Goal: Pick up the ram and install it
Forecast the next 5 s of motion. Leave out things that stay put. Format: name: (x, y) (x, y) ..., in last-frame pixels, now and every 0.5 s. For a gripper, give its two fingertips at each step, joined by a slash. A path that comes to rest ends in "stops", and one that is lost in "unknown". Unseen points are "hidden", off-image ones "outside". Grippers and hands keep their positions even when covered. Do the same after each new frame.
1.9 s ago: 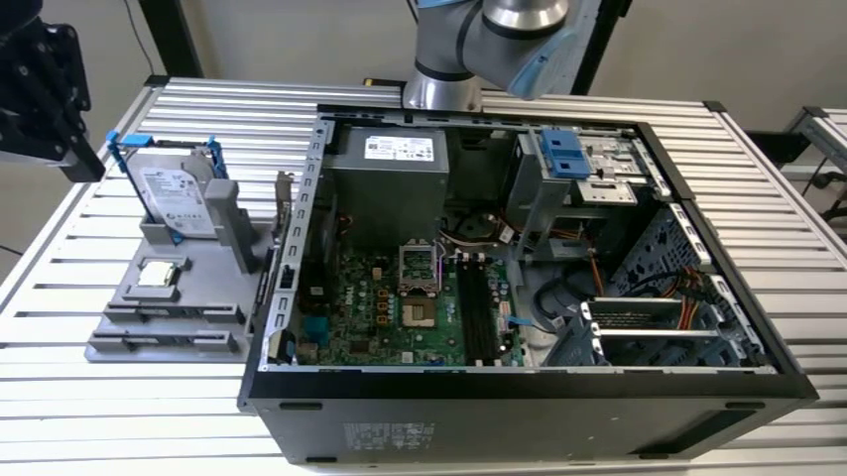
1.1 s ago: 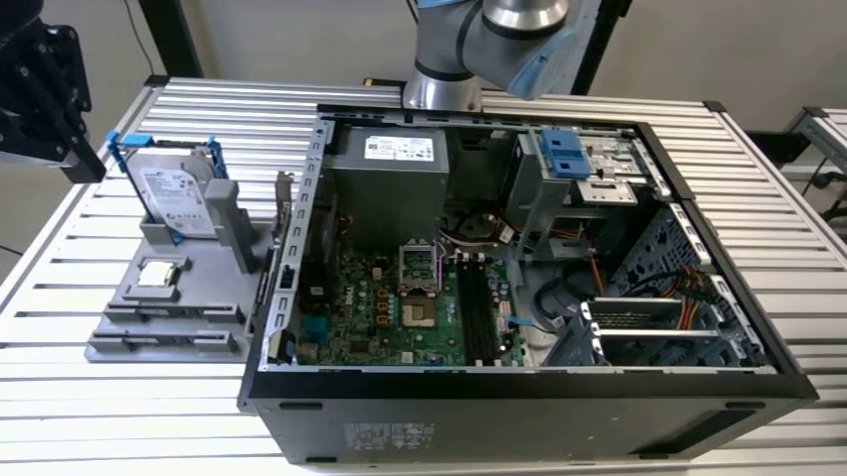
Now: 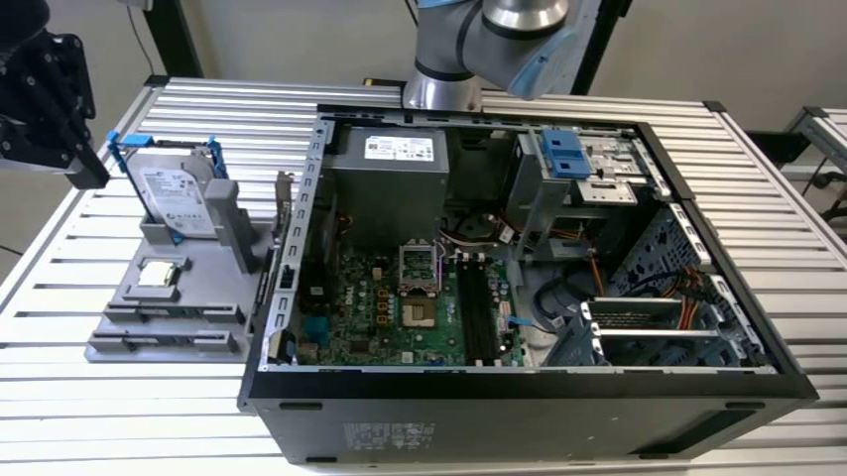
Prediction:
gripper: (93, 180)/(93, 180) (97, 186)/(97, 186) (97, 186)/(97, 186) (104, 138)/(70, 217) (104, 138)/(70, 217) (109, 143)/(72, 221) (114, 148)/(75, 226) (117, 154)/(79, 232) (121, 160)/(83, 238) (124, 166)/(87, 243) (127, 172)/(91, 249)

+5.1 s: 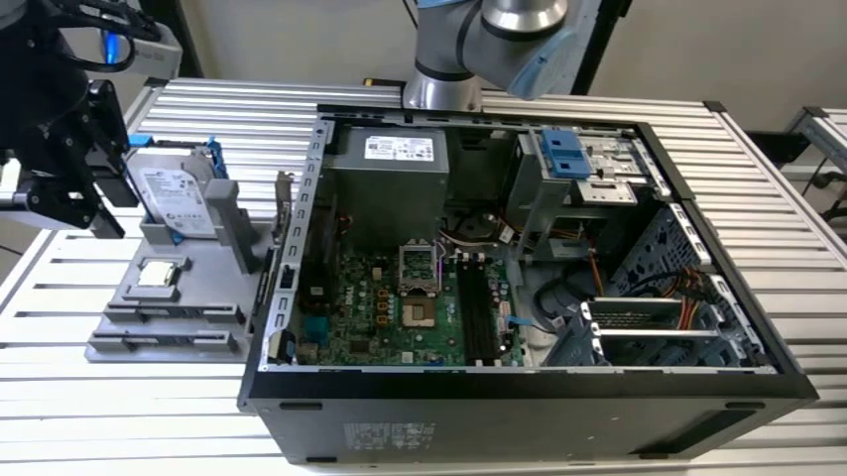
gripper: (128, 173)/(92, 250) (131, 178)/(95, 255) (134, 185)/(100, 261) (137, 190)/(103, 266) (139, 193)/(106, 269) (140, 194)/(107, 270) (141, 196)/(108, 272) (144, 202)/(112, 277) (147, 208)/(116, 283) (150, 214)/(119, 288) (151, 218)/(122, 293)

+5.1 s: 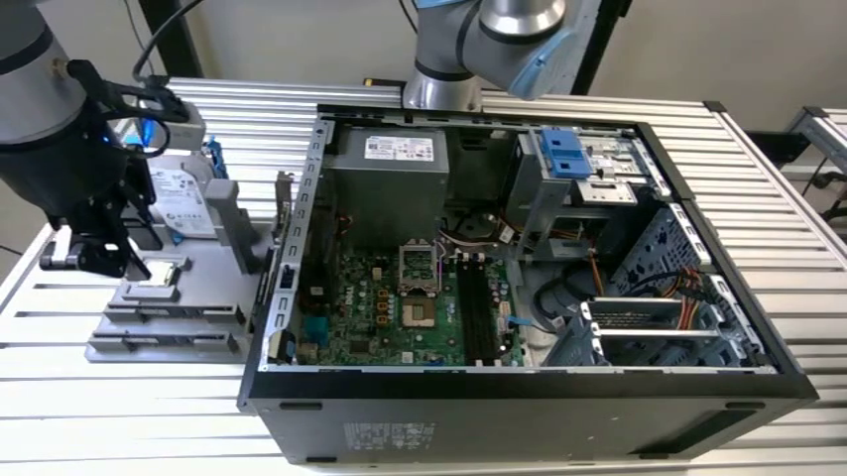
gripper: (151, 219)/(122, 293) (153, 223)/(124, 297) (154, 227)/(126, 301) (156, 230)/(128, 304) (157, 233)/(129, 306) (157, 237)/(130, 311) (156, 243)/(129, 317) (156, 248)/(129, 323) (156, 254)/(128, 330) (156, 259)/(128, 336) (156, 265)/(129, 341)

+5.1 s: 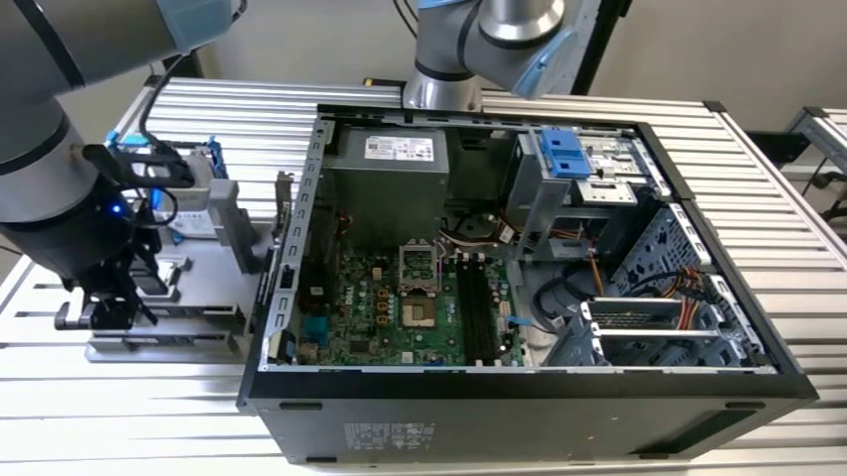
gripper: (156, 266)/(129, 342) (158, 271)/(131, 348) (160, 277)/(134, 353) (163, 281)/(137, 356) (165, 285)/(139, 360) (168, 289)/(140, 364) (169, 291)/(141, 366) stops

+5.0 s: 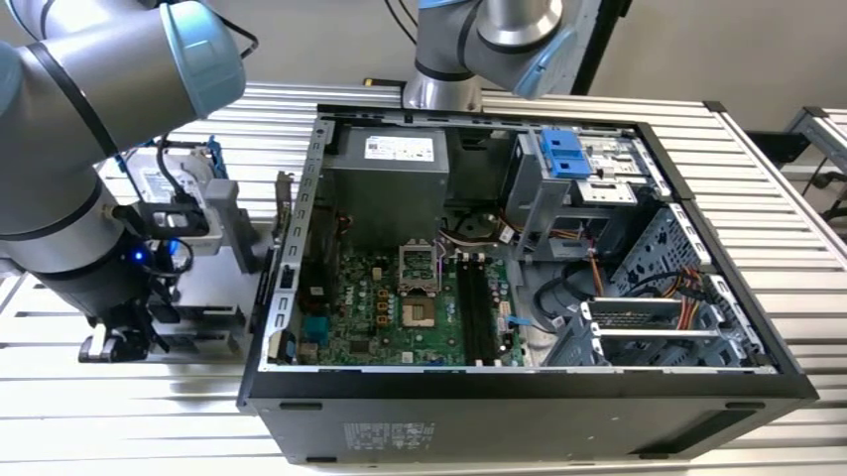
gripper: (170, 297)/(142, 371) (161, 337)/(161, 337) (161, 338)/(161, 338) (161, 338)/(161, 338) (161, 338)/(161, 338) (161, 338)/(161, 338) (161, 338)/(161, 338) (161, 337)/(161, 337) (159, 335)/(159, 335) stops

